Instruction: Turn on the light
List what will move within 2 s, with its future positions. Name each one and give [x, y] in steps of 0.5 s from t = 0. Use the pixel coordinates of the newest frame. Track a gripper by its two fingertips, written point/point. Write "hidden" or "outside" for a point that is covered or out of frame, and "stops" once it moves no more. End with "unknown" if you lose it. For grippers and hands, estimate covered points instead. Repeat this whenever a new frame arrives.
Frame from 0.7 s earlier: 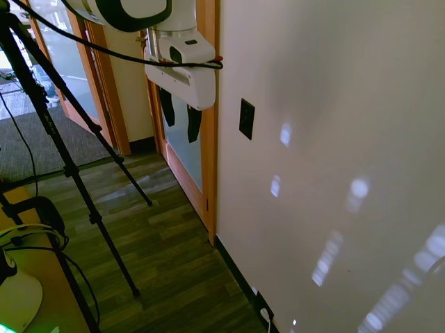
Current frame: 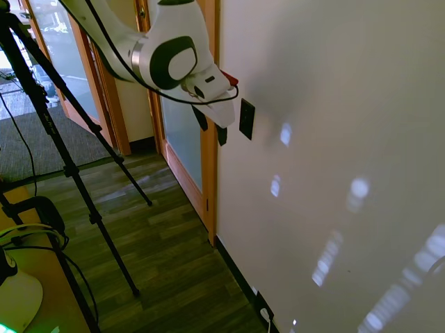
robot gripper: [205, 130]/[222, 145] [220, 125]/[235, 138] [229, 123]/[242, 135] [234, 124]/[244, 134] [238, 125]/[245, 133]

